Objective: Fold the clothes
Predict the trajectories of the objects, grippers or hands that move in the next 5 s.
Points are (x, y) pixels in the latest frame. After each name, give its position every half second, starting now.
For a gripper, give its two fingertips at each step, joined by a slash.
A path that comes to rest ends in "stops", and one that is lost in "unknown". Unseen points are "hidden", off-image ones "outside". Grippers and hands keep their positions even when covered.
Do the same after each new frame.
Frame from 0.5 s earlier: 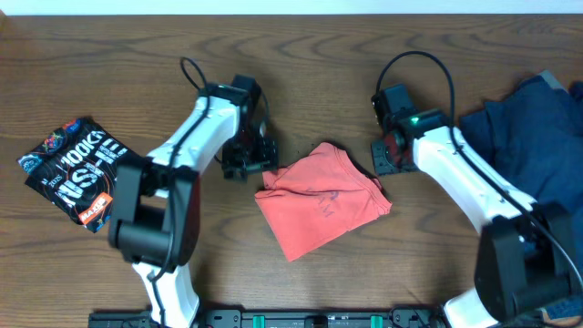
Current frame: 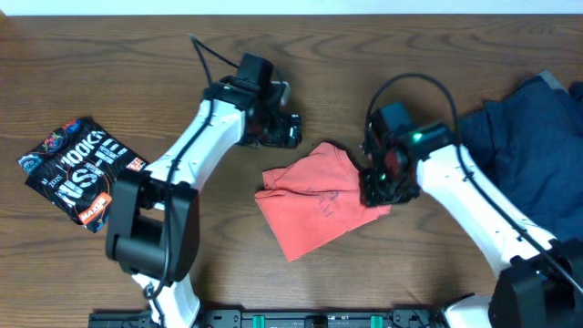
red folded shirt: (320, 199) (315, 193) (310, 187) (308, 186) (311, 190) (223, 142) (134, 131) (98, 148) (91, 159) (87, 169) (83, 168)
robot's left gripper: (268, 137)/(301, 140) (266, 152)/(299, 155) (249, 144)/(285, 139) (269, 142)/(303, 143) (307, 157)/(312, 158) (233, 115)/(235, 115) (91, 111)/(93, 110) (62, 127)/(63, 126) (17, 179)/(41, 139) (83, 137)/(111, 105) (193, 186)/(236, 175)
robot's right gripper: (361, 203)/(378, 201) (350, 199)/(362, 197) (342, 168)/(364, 163) (346, 176)/(368, 170) (356, 166)/(381, 159) (369, 173)/(396, 167) (374, 173)/(402, 167) (375, 173)/(403, 167) (374, 173)/(404, 167) (365, 160)/(403, 155) (399, 179)/(437, 194)

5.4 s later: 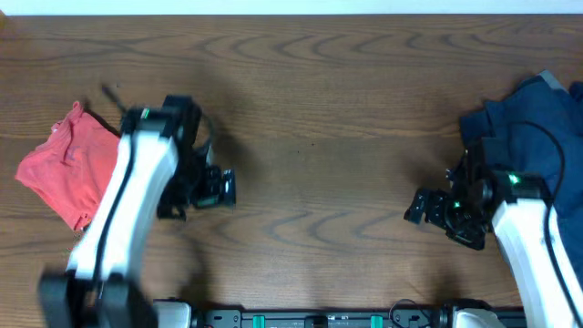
robot's left gripper: (187, 217)/(232, 209) (161, 201)/(213, 205) (149, 221)/(204, 228) (149, 221)/(204, 229) (150, 221)/(205, 228) (150, 221)/(205, 228) (150, 221)/(205, 228) (150, 221)/(205, 228) (149, 225)/(201, 223) (162, 189)/(207, 186) (161, 187)/(207, 184)
robot's right gripper: (407, 215)/(448, 234) (462, 212)/(512, 225) (462, 237)/(512, 252) (462, 237)/(512, 253) (433, 185)/(486, 182) (408, 190)/(458, 177) stops

